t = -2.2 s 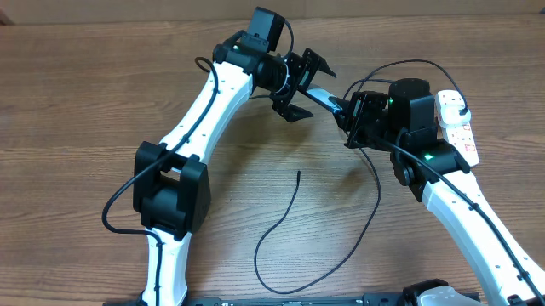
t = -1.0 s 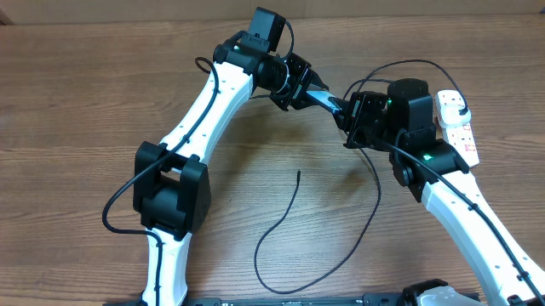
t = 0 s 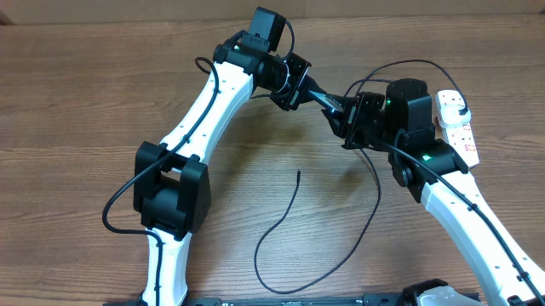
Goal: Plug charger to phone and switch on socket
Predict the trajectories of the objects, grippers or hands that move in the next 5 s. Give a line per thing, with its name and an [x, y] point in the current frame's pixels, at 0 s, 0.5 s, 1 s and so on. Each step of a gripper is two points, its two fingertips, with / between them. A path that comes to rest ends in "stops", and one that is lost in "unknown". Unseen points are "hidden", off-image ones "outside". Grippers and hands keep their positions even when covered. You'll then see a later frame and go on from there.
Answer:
Galaxy smartphone: [324, 100] [324, 104] [267, 105] [228, 118] [189, 131] stops
robot's left gripper: [322, 94]/[323, 93] [315, 92]/[316, 91] [266, 94]/[267, 93] [230, 118]/[230, 118] [206, 115]/[207, 114] stops
robot's right gripper: [328, 99]/[325, 111] [327, 81]/[320, 125] [316, 87]/[320, 127] [302, 88]/[313, 114] [310, 98]/[338, 121] [285, 161]/[326, 171] [285, 172]/[324, 181] [285, 175]/[323, 184] [289, 181]/[327, 189] [296, 184]/[324, 189] [298, 180]/[319, 184]

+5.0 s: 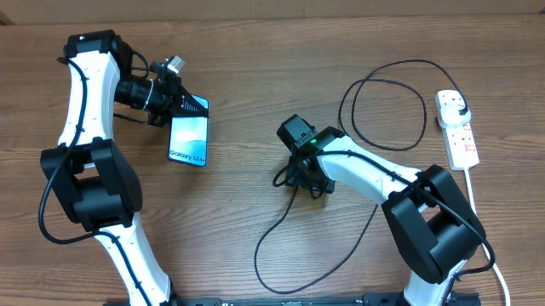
Galaxy smartphone: [189, 131] [189, 131] [194, 118] [199, 93] [198, 70] [197, 45] [210, 30] [213, 26] [212, 24] [215, 23] [217, 23]
black charger cable: [358, 168] [358, 168] [353, 167] [346, 161] [343, 155] [337, 147] [332, 140] [329, 136] stops
robot's left gripper: [206, 114]/[207, 114] [206, 114]/[207, 114] [209, 106]/[210, 106] [213, 66]/[213, 66] [209, 45]/[209, 45] [202, 15]/[202, 15] outside outside outside outside outside
robot's right gripper: [297, 180]/[320, 185] [307, 182]/[308, 182] [284, 177]/[284, 177] [240, 153]/[240, 154] [234, 133]/[234, 133] [226, 110]/[226, 110] [224, 90]/[224, 90] [225, 77]/[225, 77] stops

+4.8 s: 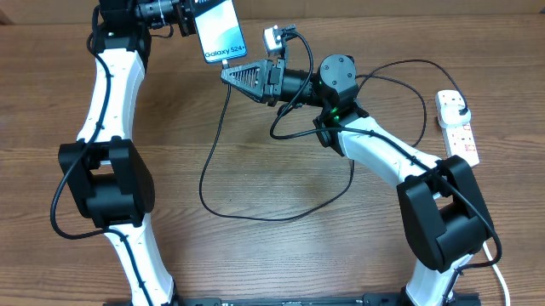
Galaxy smartphone: [218, 23] [215, 23] [215, 24] [215, 26] [215, 27] [217, 31] [218, 34] [220, 37] [214, 38] [219, 42] [227, 76]
black charger cable: [328, 134] [328, 134] [328, 134] [328, 135] [328, 135] [327, 136] [327, 137] [326, 138] [325, 138] [327, 138] [329, 148]
robot's left gripper: outside outside outside outside outside [230, 1]/[230, 0] [230, 2]/[230, 2] [235, 9]/[235, 9] [230, 9]/[230, 8] [233, 10]/[233, 10] [236, 60]/[236, 60]
robot's right gripper: [225, 74]/[225, 74] [225, 74]/[225, 75] [225, 75]/[225, 75] [225, 76]/[225, 76] [224, 75]/[224, 75] [223, 78]/[223, 78] [222, 78]/[222, 79] [227, 60]/[229, 72] [274, 41]/[276, 58] [293, 110]/[306, 125] [307, 118]/[323, 132]

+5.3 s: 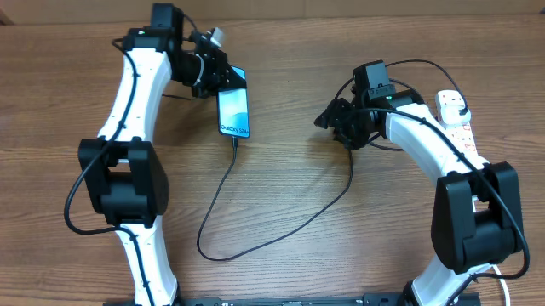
Galaxy smartphone: [232, 102] [255, 131] [264, 139] [268, 143] [269, 145] [270, 149] [272, 151] [272, 151] [273, 153] [275, 155] [280, 155]
black charger cable: [331, 155] [336, 161] [339, 162] [341, 162] [342, 162] [343, 163] stops
robot's left gripper: [244, 85]/[244, 85] [266, 115]/[266, 115] [277, 128]/[277, 128] [274, 127]/[275, 127] [279, 128]/[279, 128] [274, 133]/[275, 133] [274, 135]/[277, 133] [272, 137]/[280, 134] [271, 139]/[281, 136] [266, 146]/[280, 140] [261, 149]/[277, 143]

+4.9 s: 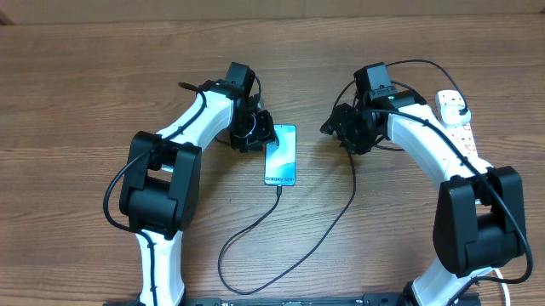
robot's left gripper: [261, 149]/[276, 143] [231, 143]/[252, 142] [176, 133]/[228, 139] stops
robot's right gripper: [324, 130]/[342, 143] [325, 131]/[343, 143] [318, 127]/[349, 147] [327, 111]/[360, 131] [441, 71]/[481, 94] [492, 83]/[530, 108] [456, 95]/[489, 113] [439, 106]/[469, 122] [440, 108]/[469, 125] [444, 101]/[472, 119] [438, 104]/[465, 122]

